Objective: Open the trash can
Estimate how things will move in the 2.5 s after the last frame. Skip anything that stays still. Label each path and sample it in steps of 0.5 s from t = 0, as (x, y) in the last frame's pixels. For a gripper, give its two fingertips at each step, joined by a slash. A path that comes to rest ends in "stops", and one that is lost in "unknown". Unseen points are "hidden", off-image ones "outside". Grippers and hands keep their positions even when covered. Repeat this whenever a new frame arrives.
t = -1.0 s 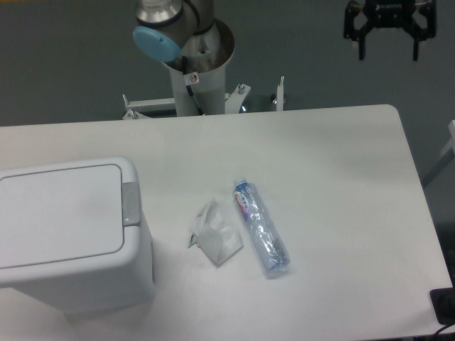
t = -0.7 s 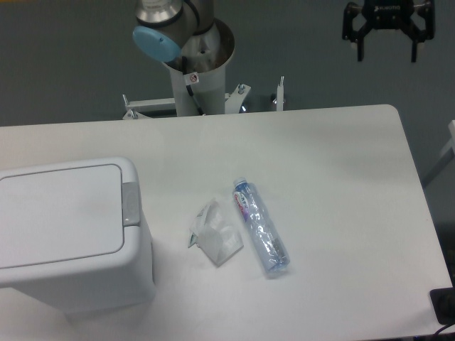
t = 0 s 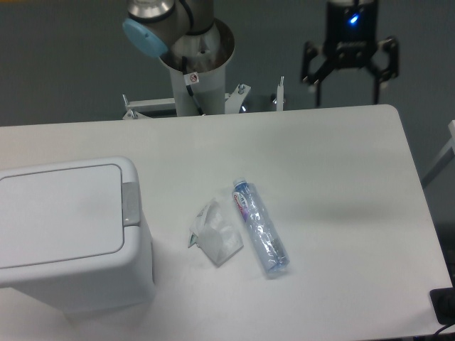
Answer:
white trash can lid: (60, 216) (60, 216) (60, 216) (60, 216) (60, 216) (23, 218)
gripper: (374, 100)/(322, 102) (281, 158)/(227, 163) (207, 195)/(152, 195) (185, 206)/(131, 204) stops

